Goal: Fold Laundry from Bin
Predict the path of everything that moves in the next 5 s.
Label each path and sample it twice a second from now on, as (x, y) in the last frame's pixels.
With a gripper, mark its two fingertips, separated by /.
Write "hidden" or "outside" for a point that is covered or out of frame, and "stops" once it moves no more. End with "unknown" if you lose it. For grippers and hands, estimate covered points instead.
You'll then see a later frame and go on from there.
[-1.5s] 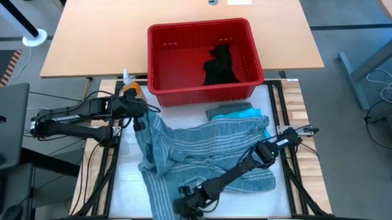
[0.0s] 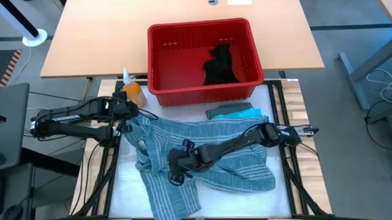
robot's left gripper: (132, 111)/(132, 111) (127, 114)/(127, 118) (147, 146)/(144, 152) (150, 159)/(145, 163) (150, 161)/(145, 163) (153, 158)/(148, 161) (155, 161)/(151, 163) (156, 169)/(152, 171) (154, 164)/(145, 168) (157, 161)/(148, 164) (157, 163)/(153, 165)
robot's right gripper: (174, 159)/(174, 159) (201, 145)/(201, 145) (213, 143)/(213, 142) (214, 149)/(215, 148) stops

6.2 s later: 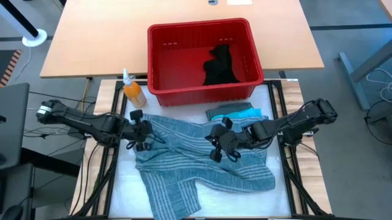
robot's left gripper: (151, 130)/(151, 130) (152, 123)/(152, 123) (153, 126)/(153, 126) (152, 128)/(152, 128) (153, 129)/(153, 130) (155, 128)/(155, 129) (155, 129)/(156, 129) (155, 129)/(155, 130) (156, 128)/(156, 128) (159, 125)/(159, 125) (156, 112)/(158, 117)
robot's right gripper: (205, 138)/(206, 138) (205, 142)/(206, 141) (189, 151)/(189, 151) (169, 148)/(170, 145) (163, 148)/(163, 141) (164, 148)/(164, 141) (163, 144)/(163, 139) (164, 141)/(164, 141) (183, 133)/(183, 133) (184, 130)/(185, 130) (186, 126)/(188, 125)

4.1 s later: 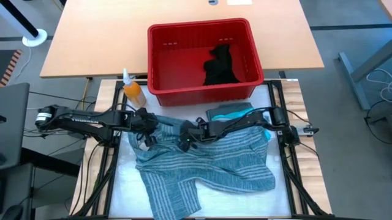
robot's left gripper: (156, 128)/(157, 128) (159, 126)/(159, 126) (155, 111)/(158, 118) (151, 153)/(148, 161) (145, 177)/(139, 182) (154, 182)/(146, 187) (154, 192)/(146, 196) (152, 192)/(148, 194) (152, 194)/(152, 194) (155, 191)/(150, 196) (155, 192)/(150, 197)
robot's right gripper: (184, 133)/(184, 133) (184, 130)/(184, 130) (187, 125)/(189, 123) (207, 158)/(208, 155) (238, 201)/(238, 198) (259, 204)/(259, 200) (267, 208)/(267, 204) (257, 208)/(257, 205) (245, 197)/(246, 194) (243, 194)/(244, 191) (243, 196)/(244, 187)

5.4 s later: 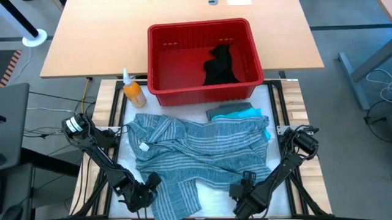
blue striped shirt: (197, 159) (197, 160) (196, 162) (196, 164) (195, 168) stops
robot's left gripper: (157, 194)/(151, 199) (155, 194)/(155, 195) (153, 191)/(153, 191) (141, 199)/(141, 199) (138, 215)/(138, 215) stops
robot's right gripper: (242, 193)/(244, 184) (245, 195)/(245, 194) (247, 219)/(247, 219) (241, 218)/(241, 216) outside/(246, 218) (235, 209)/(234, 200) (258, 217)/(256, 208) outside/(266, 211) (261, 203)/(262, 195) (262, 199)/(262, 199) (258, 201)/(257, 200)

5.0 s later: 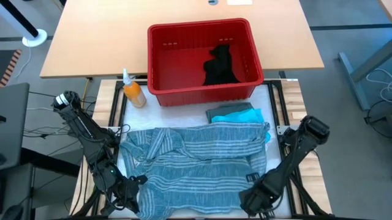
blue striped shirt: (195, 169) (195, 169) (195, 169) (195, 169) (196, 169) (196, 169) (197, 162) (197, 155) (197, 154) stops
robot's left gripper: (138, 214)/(138, 214) (137, 214)/(137, 214) (138, 214)/(138, 214) (133, 214)/(133, 214) outside outside (151, 205)/(151, 205) (147, 162)/(147, 162) (143, 155)/(143, 155) (140, 147)/(140, 147) (139, 140)/(139, 140)
robot's right gripper: (258, 201)/(257, 200) (257, 194)/(256, 187) (260, 218)/(260, 208) (262, 211)/(263, 202) (256, 206)/(256, 197) (260, 199)/(260, 198) (260, 190)/(260, 190) (251, 143)/(252, 143) (259, 130)/(259, 130) (258, 126)/(259, 126) (252, 125)/(255, 124)

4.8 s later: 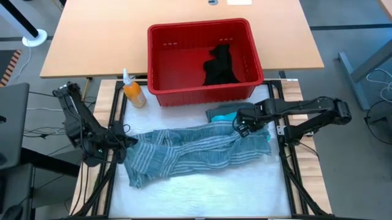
robot's right gripper: (251, 126)/(253, 125) (253, 126)/(258, 124) (255, 112)/(261, 110) (231, 135)/(235, 130) (220, 153)/(224, 148) (220, 149)/(223, 144) (219, 152)/(221, 146) (216, 137)/(218, 134) (217, 131)/(219, 127) (211, 124)/(213, 121) (193, 143)/(194, 139)

